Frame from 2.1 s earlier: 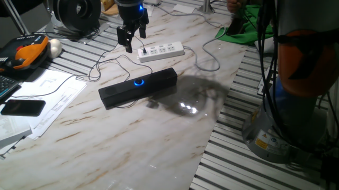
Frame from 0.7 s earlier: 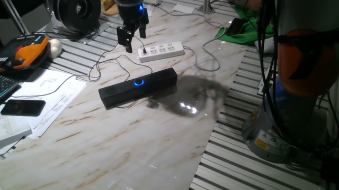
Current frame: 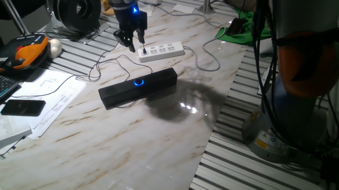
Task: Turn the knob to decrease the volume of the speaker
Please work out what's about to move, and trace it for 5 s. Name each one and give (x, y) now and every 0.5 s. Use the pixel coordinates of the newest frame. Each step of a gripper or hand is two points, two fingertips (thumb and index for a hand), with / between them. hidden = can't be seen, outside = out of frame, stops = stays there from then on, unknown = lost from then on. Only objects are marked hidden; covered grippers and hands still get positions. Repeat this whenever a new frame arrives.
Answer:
black speaker with blue-lit knob: (138, 88) (138, 88) (138, 88) (138, 88) (138, 88) (135, 90) (131, 92) (132, 92) (132, 92) (135, 90) (138, 89)
black two-finger gripper: (133, 52)/(142, 43) (136, 51)/(140, 47) (134, 54)/(138, 52) (133, 58)/(138, 57) (131, 65)/(138, 63) (130, 69)/(139, 68) (130, 72)/(139, 72) (127, 79)/(137, 79) (124, 83)/(138, 82) (126, 85)/(140, 84) (129, 84)/(144, 82)
human hand: outside outside outside outside (178, 58)/(179, 72) (168, 74)/(166, 88) (169, 81)/(162, 97) (170, 85)/(164, 103) (171, 82)/(167, 96) (173, 77)/(170, 91) (175, 73)/(173, 86)

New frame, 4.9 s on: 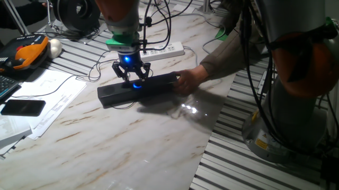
black two-finger gripper: (128, 84)/(143, 83) (131, 82)/(146, 80) (133, 82)/(147, 80) (134, 82)/(146, 81) (135, 83)/(145, 81) stops

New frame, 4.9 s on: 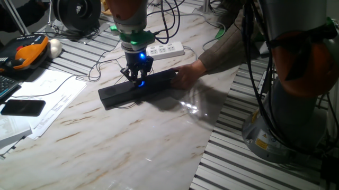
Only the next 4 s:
black two-finger gripper: (136, 85)/(143, 80) (137, 85)/(143, 79) (137, 85)/(142, 79) (138, 86)/(141, 79) (138, 86)/(141, 79) (138, 86)/(140, 79) (138, 84)/(138, 76) (132, 76)/(133, 68) (130, 72)/(130, 64)

